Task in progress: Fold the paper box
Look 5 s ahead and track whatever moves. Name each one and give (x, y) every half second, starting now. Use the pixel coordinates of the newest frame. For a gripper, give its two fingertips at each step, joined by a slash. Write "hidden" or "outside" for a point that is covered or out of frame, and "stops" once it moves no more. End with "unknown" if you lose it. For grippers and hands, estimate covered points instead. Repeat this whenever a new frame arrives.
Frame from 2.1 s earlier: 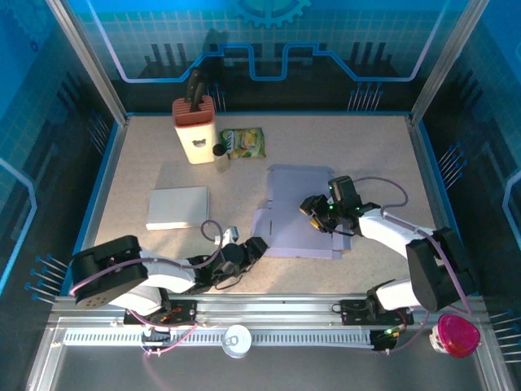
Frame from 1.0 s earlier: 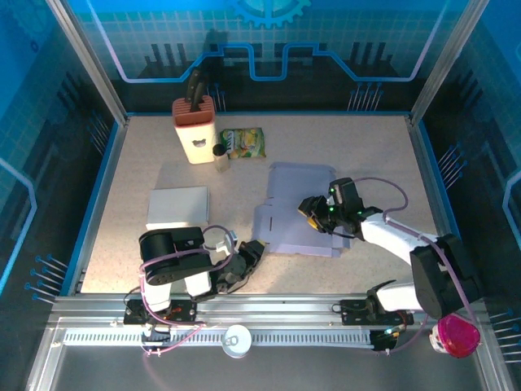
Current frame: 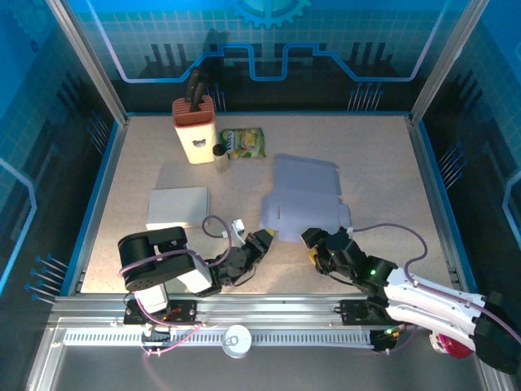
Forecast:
lavender paper box: (305, 200) (305, 198) (307, 192) (323, 184) (327, 201) (312, 213) stops
robot's left gripper: (272, 231)/(272, 231) (276, 228)/(276, 228) (277, 229)/(277, 228) (271, 220)/(276, 216) (226, 220)/(237, 215) (234, 219)/(247, 216) (257, 214)/(271, 212) (265, 210)/(279, 208) (253, 194)/(263, 191) (251, 212)/(255, 207) (268, 211)/(270, 207)
robot's right gripper: (303, 235)/(310, 251) (311, 228)/(313, 234) (315, 222)/(315, 222) (327, 184)/(327, 184) (320, 178)/(320, 178) (291, 190)/(291, 190) (288, 188)/(288, 188) (291, 190)/(291, 190) (306, 185)/(306, 185) (322, 178)/(322, 178) (322, 176)/(322, 176)

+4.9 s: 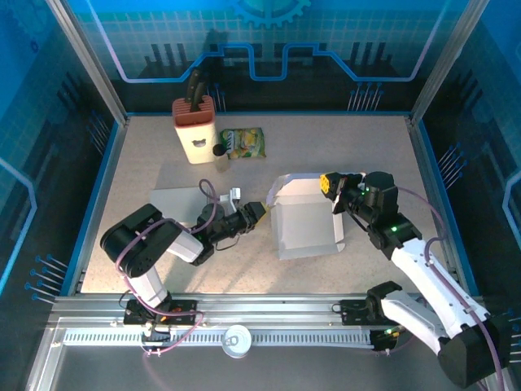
lavender paper box: (311, 214) (310, 212) (309, 209) (298, 214) (296, 214) (293, 215) (292, 215) (291, 217) (290, 216) stops
robot's left gripper: (266, 211)/(269, 207) (272, 211)/(275, 207) (247, 228)/(256, 222) (219, 225)/(232, 221) (232, 219)/(245, 222) (245, 218)/(255, 224) (250, 220)/(257, 225) (251, 220)/(257, 224) (246, 217)/(250, 219) stops
robot's right gripper: (322, 177)/(322, 177) (322, 172)/(322, 172) (307, 171)/(307, 171) (289, 189)/(289, 189) (285, 189)/(285, 189) (282, 191)/(282, 191) (281, 190)/(281, 190) (278, 189)/(278, 189) (278, 190)/(278, 190) (275, 190)/(275, 190) (274, 192)/(274, 192)

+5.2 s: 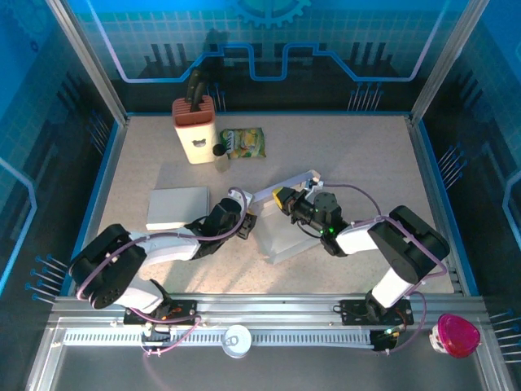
lavender paper box: (287, 217) (285, 218) (285, 218) (285, 219) (286, 220) (282, 219) (276, 223) (277, 225) (278, 225) (278, 223) (278, 221)
robot's left gripper: (247, 212)/(253, 215) (246, 209)/(254, 212) (247, 203)/(254, 205) (250, 205)/(251, 205) (251, 203)/(252, 203) (246, 204)/(247, 204) (237, 206)/(238, 206) (245, 207)/(245, 207) stops
robot's right gripper: (274, 192)/(274, 192) (275, 193)/(275, 193) (274, 193)/(274, 193) (275, 194)/(275, 194) (277, 194)/(277, 194) (284, 194)/(286, 207) (323, 186)/(328, 196) (325, 194)/(329, 200) (321, 181)/(333, 186) (312, 185)/(324, 187) (308, 192)/(322, 192)

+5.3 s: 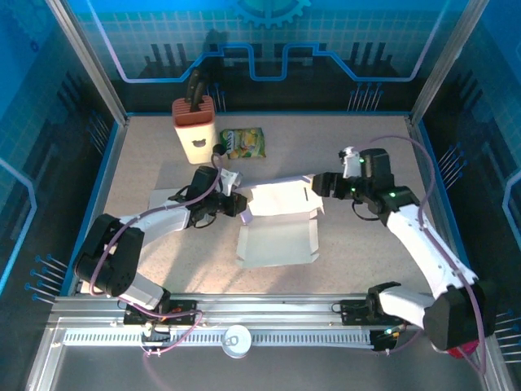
lavender paper box: (278, 219) (276, 206) (276, 203) (276, 204) (277, 205) (278, 205) (279, 205) (280, 206) (281, 208) (282, 209) (285, 208)
robot's left gripper: (246, 202)/(247, 202) (246, 192)/(247, 192) (248, 191)/(249, 191) (248, 192)/(248, 192) (246, 193)/(246, 193) (246, 194)/(246, 194) (244, 193)/(245, 194) (243, 193)/(244, 193) (244, 193)/(245, 193) stops
robot's right gripper: (314, 182)/(332, 183) (320, 176)/(327, 177) (313, 175)/(319, 175) (303, 177)/(311, 174) (298, 179)/(307, 175) (302, 178)/(308, 175) (300, 179)/(306, 176) (303, 179)/(307, 177) (301, 181)/(307, 178) (301, 183)/(309, 178) (309, 178)/(309, 178)

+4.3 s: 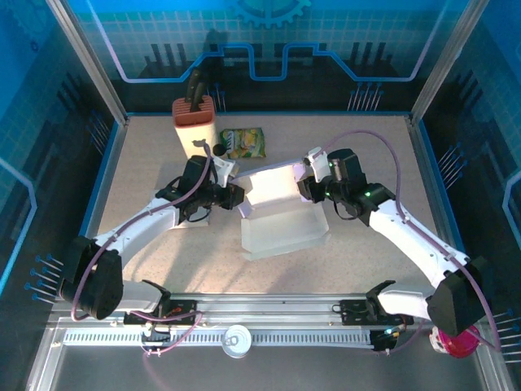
lavender paper box: (281, 209) (284, 209) (287, 207) (289, 208) (292, 207) (291, 208) (293, 210) (294, 212) (290, 217) (287, 219) (285, 218)
robot's left gripper: (245, 194)/(245, 194) (246, 195)/(247, 195) (248, 194)/(249, 194) (248, 194)/(249, 195) (254, 193)/(255, 193) (254, 193)/(254, 193) (254, 194)/(255, 195) (255, 196)/(256, 196) (257, 201)/(260, 202) (258, 207)/(262, 208) (256, 203)/(256, 203)
robot's right gripper: (301, 183)/(308, 179) (306, 179)/(308, 178) (307, 177)/(311, 175) (309, 173)/(309, 173) (318, 174)/(318, 174) (316, 175)/(321, 175) (315, 176)/(322, 175) (319, 180)/(319, 180) (322, 194)/(322, 194) (321, 198)/(321, 198) (318, 198)/(318, 198)

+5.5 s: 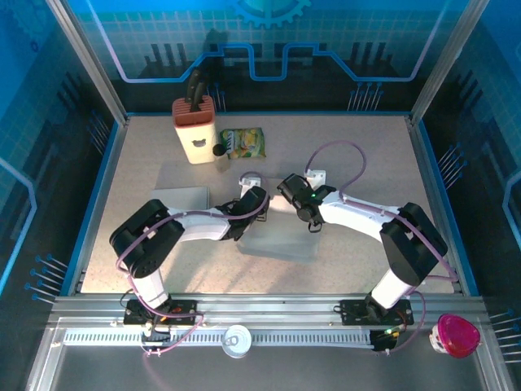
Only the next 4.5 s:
lavender paper box: (282, 218) (280, 217) (278, 215) (277, 214) (277, 213) (276, 213) (275, 215) (276, 216) (283, 208) (309, 194)
robot's left gripper: (255, 201)/(256, 201) (254, 196)/(256, 197) (253, 196)/(254, 196) (252, 194)/(256, 195) (253, 192)/(256, 193) (253, 193)/(253, 193) (247, 192)/(256, 193) (245, 186)/(259, 188) (238, 183)/(253, 184) (233, 194)/(247, 196)
robot's right gripper: (318, 200)/(318, 200) (315, 200)/(315, 200) (314, 201)/(314, 201) (314, 200)/(314, 200) (313, 201)/(313, 201) (313, 201)/(313, 201) (312, 201)/(312, 201) (310, 201)/(310, 201) (315, 202)/(315, 202) (334, 208)/(334, 208)

